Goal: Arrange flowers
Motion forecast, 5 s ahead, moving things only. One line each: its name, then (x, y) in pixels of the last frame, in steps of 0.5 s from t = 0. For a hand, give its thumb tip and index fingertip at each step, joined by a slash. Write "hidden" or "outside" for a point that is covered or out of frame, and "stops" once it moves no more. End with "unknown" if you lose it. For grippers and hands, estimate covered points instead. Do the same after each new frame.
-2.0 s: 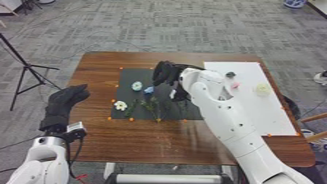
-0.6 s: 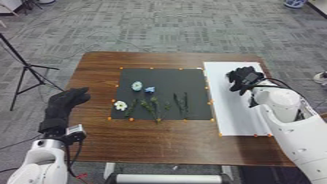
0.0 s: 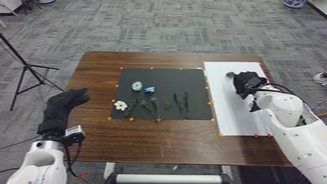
pink flower: hidden (220, 74) hidden hidden hidden (169, 99) stops
large cream flower: hidden hidden (262, 89) (262, 89) (262, 89) (262, 89) (262, 89) (262, 89) (263, 90) (261, 90) (236, 72)
right hand: (238, 92)/(236, 86) (220, 75)/(215, 71) (173, 84)/(167, 77) (168, 96)/(162, 89) (163, 94)/(157, 88) (161, 90)/(157, 83) (194, 74)/(193, 59) (236, 75)/(241, 57) (256, 91)/(263, 77) (253, 93)/(259, 84) (229, 71)/(233, 64)

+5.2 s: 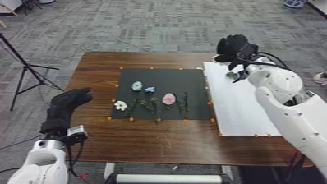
large cream flower: (221, 60) (186, 73) (184, 79) (183, 85) stops
left hand: (92, 97)/(90, 88) (92, 96)/(90, 87) (93, 96)/(91, 88) (94, 96)/(93, 88) (95, 96)/(94, 88) (95, 97)/(94, 89) (97, 98)/(96, 90) (100, 100)/(99, 92) stops
right hand: (215, 59)/(218, 52) (181, 73)/(183, 66) (180, 79)/(181, 71) (178, 84)/(179, 77) (185, 84)/(187, 75) (206, 76)/(208, 63) (220, 72)/(223, 59) (226, 76)/(228, 70) (225, 77)/(226, 72) (217, 73)/(217, 67) (201, 82)/(201, 76)

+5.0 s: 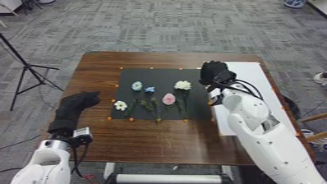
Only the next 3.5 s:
left hand: (99, 101)/(99, 93) (99, 100)/(99, 93) (98, 99)/(98, 92) (98, 97)/(98, 90) (98, 96)/(98, 89) (95, 91)/(95, 85) (92, 87)/(92, 81) (90, 85)/(90, 79)
right hand: (201, 82)/(201, 76) (198, 96)/(198, 90) (200, 87)/(201, 82) (202, 78)/(204, 73) (204, 70)/(206, 65) (216, 72)/(220, 65) (228, 75)/(233, 65) (235, 76)/(241, 65)

